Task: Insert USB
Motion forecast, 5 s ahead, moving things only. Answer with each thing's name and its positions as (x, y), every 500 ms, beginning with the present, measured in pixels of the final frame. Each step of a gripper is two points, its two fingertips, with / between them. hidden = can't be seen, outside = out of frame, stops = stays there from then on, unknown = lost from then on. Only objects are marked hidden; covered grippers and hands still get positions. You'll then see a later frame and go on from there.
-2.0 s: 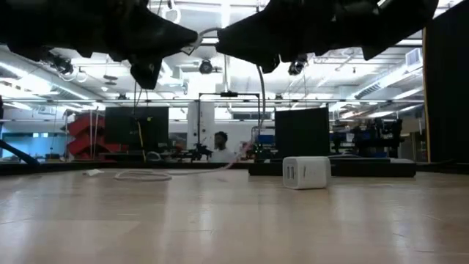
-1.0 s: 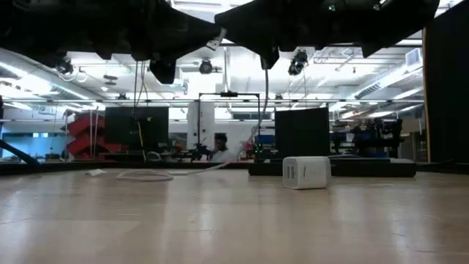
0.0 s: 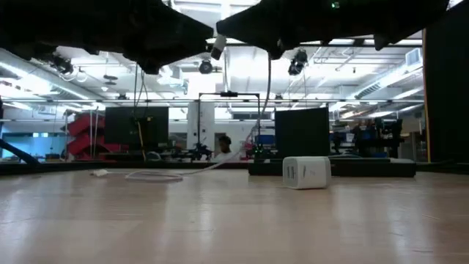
white USB cable: (207, 143) (204, 135) (204, 134) (204, 134) (204, 134) (204, 134) (204, 135) (201, 135) (196, 136) (191, 136) (187, 143)
left gripper: (207, 47)/(213, 31) (221, 45)/(213, 19) (235, 28)/(204, 7) (246, 17)/(204, 0) (241, 6)/(217, 0) (237, 2)/(222, 0) (236, 2)/(223, 0) (236, 4)/(223, 1) (235, 7)/(223, 4) (234, 10)/(224, 6) (241, 55)/(233, 52)
right gripper: (217, 25)/(218, 30) (220, 0)/(222, 0) (224, 0)/(227, 0) (227, 0)/(229, 0) (227, 0)/(229, 0) (227, 0)/(229, 0) (227, 0)/(229, 0) (226, 0)/(229, 0) (224, 0)/(227, 0) (221, 0)/(226, 0) (225, 38)/(222, 51)

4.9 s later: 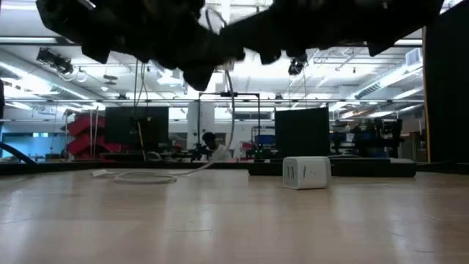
white USB cable: (189, 142) (178, 145) (177, 144) (177, 145) (177, 146) (173, 142) (160, 137) (154, 136) stops
white USB wall charger: (306, 172) (306, 172) (306, 172) (306, 172) (305, 172) (266, 148) (252, 54) (257, 4) (251, 6) stops
left gripper: (242, 54)/(233, 51) (237, 58)/(231, 54) (238, 52)/(232, 48) (237, 56)/(232, 52) (237, 58)/(231, 55) (238, 31)/(232, 27) outside outside outside outside outside
right gripper: (220, 32)/(217, 47) (245, 59)/(240, 66) (304, 111)/(287, 114) (310, 160)/(284, 159) (313, 180)/(292, 175) (265, 160)/(260, 147) (245, 57)/(245, 50) (249, 0)/(247, 2) (244, 0)/(242, 4) stops

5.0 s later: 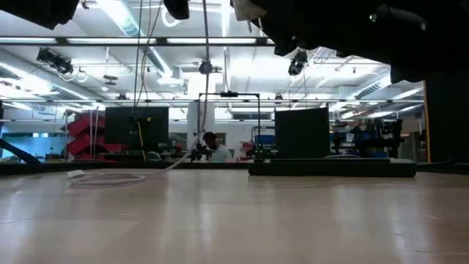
white USB wall charger: (249, 5) (250, 4) (250, 4) (248, 7) (247, 7) (249, 5) (252, 2) (253, 1) (249, 4) (245, 10) (243, 15)
right gripper: (243, 0)/(240, 3) (244, 0)/(242, 1) (244, 0)/(242, 1) (241, 0)/(239, 5) (239, 0)/(238, 5) (242, 0)/(240, 3) (245, 0)/(243, 1) (247, 0)/(245, 0) (243, 0)/(240, 3) (237, 1)/(237, 8) (232, 3)/(233, 13)

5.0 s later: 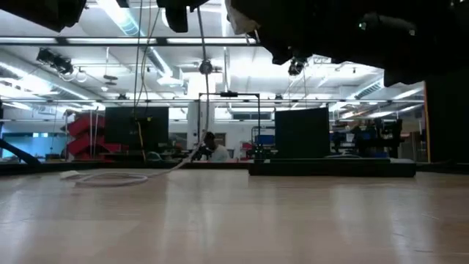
white USB cable: (157, 138) (158, 138) (160, 138) (161, 138) (161, 138) (175, 141) (239, 152) (242, 151) stops
white USB wall charger: (243, 15) (243, 14) (242, 16) (242, 19) (241, 21) (268, 52) (311, 87) (311, 82) (310, 79) (307, 73) (305, 69)
left gripper: outside (241, 0)/(235, 0) (242, 0)/(235, 0) (243, 0)/(236, 0) (241, 0)/(233, 0) (236, 0)/(229, 0) (247, 9)/(233, 24) (284, 91)/(272, 96) (280, 139)/(269, 142) (281, 158)/(272, 158) (277, 161)/(269, 160)
right gripper: (232, 3)/(233, 13) (229, 0)/(232, 11) (229, 2)/(231, 13) (229, 4)/(231, 15) (228, 7)/(230, 18) (257, 47)/(259, 53) (301, 84)/(302, 88) (302, 78)/(303, 83) (300, 75)/(301, 80) (297, 70)/(298, 74) (295, 66)/(296, 71)

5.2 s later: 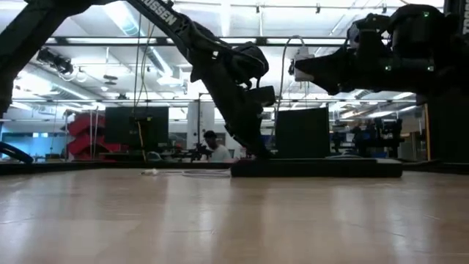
white USB cable: (238, 147) (223, 149) (214, 147) (213, 150) (210, 157) (209, 158) (206, 158) stops
white USB wall charger: (305, 68) (293, 77) (286, 69) (283, 88) (283, 125) (286, 134) (279, 133) (280, 126) (281, 134) (281, 136) (280, 138)
black power strip: (317, 168) (297, 169) (292, 169) (291, 169) (288, 169) stops
left gripper: (273, 160)/(265, 160) (249, 160)/(245, 159) (231, 147)/(228, 146) (237, 158)/(233, 158) (234, 158)/(230, 158) (231, 158)/(227, 158) (230, 158)/(226, 158) (226, 158)/(222, 158) (226, 158)/(222, 158) (228, 158)/(224, 158) (230, 158)/(226, 158)
right gripper: (295, 65)/(296, 70) (283, 74)/(284, 79) (275, 65)/(277, 70) (272, 85)/(274, 90) (273, 124)/(275, 128) (276, 134)/(278, 137) (268, 133)/(271, 135) (269, 126)/(271, 129) (270, 135)/(272, 137) (270, 137)/(272, 139) (270, 139)/(272, 141)

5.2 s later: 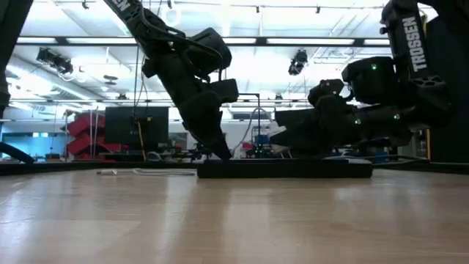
right gripper: (270, 139)/(272, 142) (274, 143)/(276, 144) (278, 144)/(280, 144) (280, 142)/(280, 143) (278, 136)/(278, 138) stops

